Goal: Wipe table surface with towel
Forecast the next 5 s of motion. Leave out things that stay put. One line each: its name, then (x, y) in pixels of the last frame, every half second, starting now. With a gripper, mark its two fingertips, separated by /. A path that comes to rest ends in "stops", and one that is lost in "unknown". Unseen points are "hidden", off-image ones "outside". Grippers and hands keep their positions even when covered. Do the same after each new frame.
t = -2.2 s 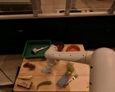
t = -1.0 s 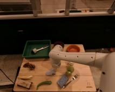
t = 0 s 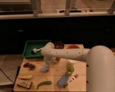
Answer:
small blue-grey towel: (45, 69) (48, 71) (51, 72) (48, 69) (44, 72) (47, 73) (51, 71) (47, 71) (47, 74) (50, 73) (50, 72)
robot's right gripper: (49, 68)/(48, 67) (49, 73)/(49, 73) (56, 69)/(55, 69) (52, 67)/(51, 66) (47, 70)/(46, 70) (53, 72)/(52, 72) (56, 69)/(55, 68) (50, 69)/(50, 69) (50, 73)/(49, 73) (55, 71)/(54, 71) (53, 70)/(52, 70)

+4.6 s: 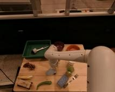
small blue-grey towel: (51, 72) (49, 72) (48, 72) stops
robot's right gripper: (55, 71)/(55, 70) (53, 71)/(52, 70) (52, 71)/(51, 71) stops

